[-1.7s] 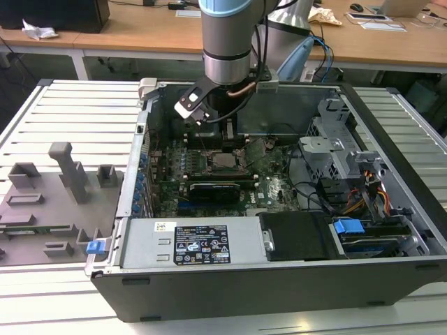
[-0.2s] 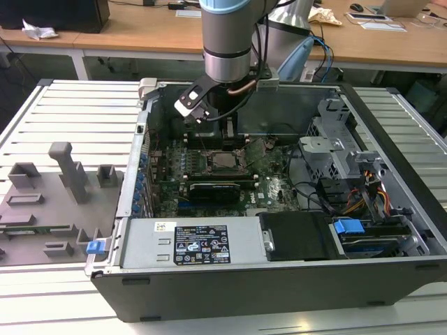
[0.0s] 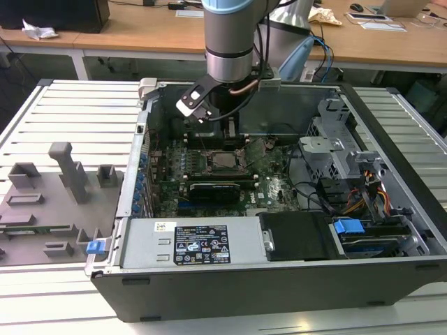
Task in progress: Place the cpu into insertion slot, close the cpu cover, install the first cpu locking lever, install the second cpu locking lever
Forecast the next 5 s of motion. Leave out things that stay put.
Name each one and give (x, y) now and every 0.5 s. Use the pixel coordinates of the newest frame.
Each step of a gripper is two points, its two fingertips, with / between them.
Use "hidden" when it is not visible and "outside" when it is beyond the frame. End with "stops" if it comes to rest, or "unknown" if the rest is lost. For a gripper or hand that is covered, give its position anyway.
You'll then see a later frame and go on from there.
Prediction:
gripper: (228, 150)/(228, 150) (236, 149)/(236, 148) (239, 147)/(239, 147) (240, 144)/(240, 144) (243, 143)/(243, 143) (243, 141)/(243, 141) (243, 141)/(243, 140) (248, 141)/(248, 140) (255, 141)/(254, 140) (258, 141)/(258, 140) (262, 141)/(262, 140)

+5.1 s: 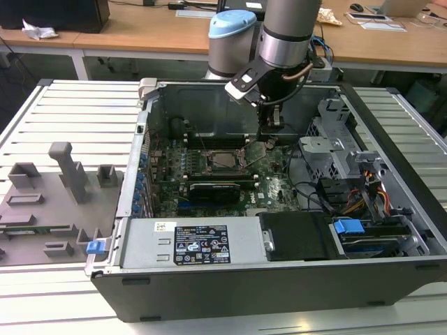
gripper: (263, 141)/(263, 140) (267, 141)/(267, 140) (270, 140)/(270, 140) (270, 140)/(270, 140) (272, 140)/(272, 140) (275, 142)/(275, 142) (274, 146)/(274, 146) (272, 147)/(272, 147) (268, 147)/(268, 147) (265, 147)/(265, 147) (263, 147)/(263, 147)

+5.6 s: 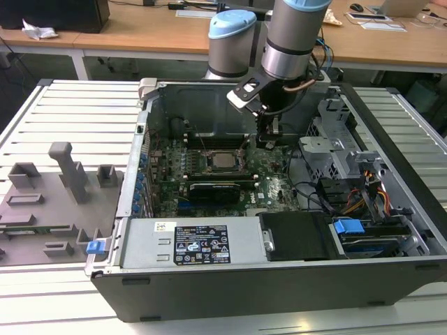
metal CPU socket cover: (247, 149) (245, 149) (243, 149) (241, 149) (240, 149) (238, 149) (234, 150) (230, 152) (229, 154) (227, 156) (226, 158)
gripper: (260, 147)/(260, 147) (257, 147)/(257, 147) (255, 147)/(255, 147) (252, 148)/(252, 148) (249, 148)/(249, 148) (245, 149)/(245, 148) (241, 150)/(241, 149) (232, 153)/(232, 153) (230, 155)/(230, 155) (222, 155)/(222, 155) (217, 158)/(217, 158)

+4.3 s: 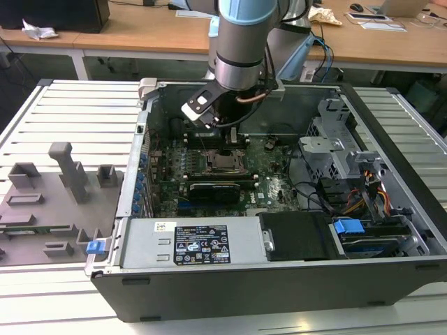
gripper: (225, 155)/(225, 155) (217, 157)/(217, 157) (217, 160)/(217, 160) (217, 161)/(217, 161) (218, 161)/(218, 161) (219, 160)/(219, 160) (218, 160)/(218, 160) (218, 161)/(218, 161) (219, 161)/(219, 161) (220, 158)/(220, 158) (223, 158)/(223, 158)

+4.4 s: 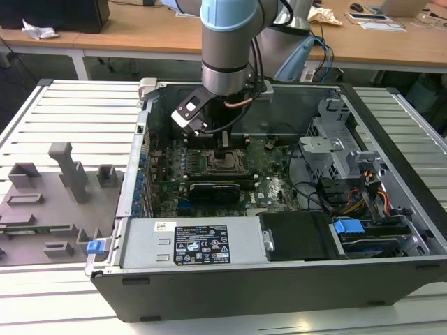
gripper: (219, 158)/(219, 158) (223, 158)/(223, 158) (225, 158)/(225, 158) (227, 158)/(227, 158) (227, 158)/(227, 158) (227, 157)/(227, 157) (227, 156)/(227, 156) (227, 155)/(227, 155) (227, 155)/(227, 155) (227, 153)/(227, 153) (228, 151)/(228, 151)

